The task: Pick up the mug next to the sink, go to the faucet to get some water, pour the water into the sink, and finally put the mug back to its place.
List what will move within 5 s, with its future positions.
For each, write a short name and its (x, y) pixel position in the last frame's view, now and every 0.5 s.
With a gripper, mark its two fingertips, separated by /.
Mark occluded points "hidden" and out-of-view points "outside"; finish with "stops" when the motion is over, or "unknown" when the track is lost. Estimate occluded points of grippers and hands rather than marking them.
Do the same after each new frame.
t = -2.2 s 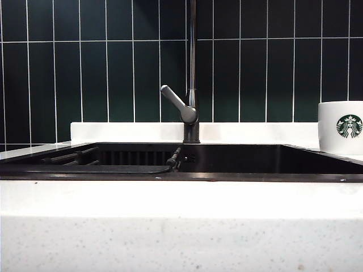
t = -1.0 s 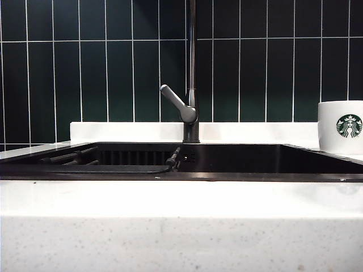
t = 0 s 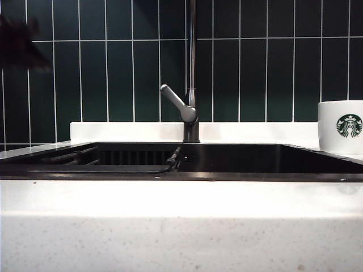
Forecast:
white Starbucks mug: (344, 128) (344, 128) (344, 128) (344, 128) (344, 128) (346, 127) (349, 115) (329, 85) (266, 69) (222, 54) (213, 48)
robot's left gripper: (43, 59)/(48, 58) (64, 81)/(68, 81) (75, 74)/(79, 73) (83, 83)/(87, 82) (87, 82)/(91, 81) (89, 82)/(92, 81) (92, 81)/(96, 80) (107, 72)/(110, 71) (133, 84)/(137, 82) (155, 90)/(159, 88) (169, 84)/(173, 82)
robot's right gripper: outside outside outside outside outside outside outside outside (283, 52)/(285, 52) (244, 64)/(246, 65) (237, 58)/(238, 59)

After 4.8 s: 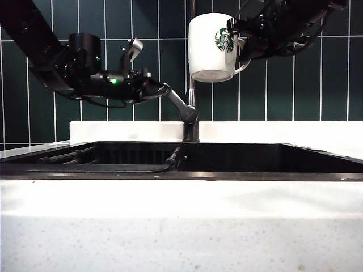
white Starbucks mug: (214, 48) (211, 48) (198, 48) (196, 56) (195, 57) (195, 58) (195, 59) (197, 62) (223, 70) (246, 93) (273, 108)
robot's left gripper: (166, 91)/(170, 88) (172, 84)/(175, 81) (174, 84)/(177, 81) (174, 84)/(177, 81) (174, 84)/(177, 81) (173, 85)/(177, 82) (173, 85)/(176, 82) (157, 80)/(162, 78) (133, 12)/(134, 11) outside (46, 57)/(47, 57)
robot's right gripper: (240, 60)/(242, 60) (236, 61)/(237, 61) (222, 60)/(224, 61) (220, 68)/(222, 68) (220, 69)/(222, 69) (220, 69)/(222, 69) (220, 69)/(222, 69) (221, 69)/(222, 69) (246, 65)/(247, 64) (259, 78)/(260, 77) (270, 87)/(270, 85)

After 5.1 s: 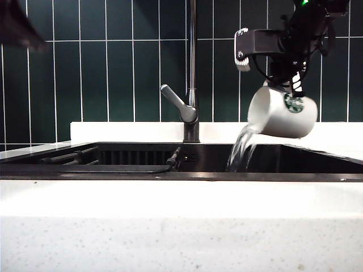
white Starbucks mug: (282, 112) (273, 100) (260, 98) (267, 92) (284, 82) (328, 91) (343, 103) (342, 119) (340, 124) (343, 128) (343, 128)
robot's left gripper: (44, 45)/(45, 45) outside outside outside outside outside outside outside outside outside outside
robot's right gripper: (270, 85)/(270, 83) (248, 72)/(247, 70) (236, 68)/(236, 67) (239, 67)/(239, 65) (295, 63)/(296, 62) (357, 86)/(360, 85) outside outside outside outside outside

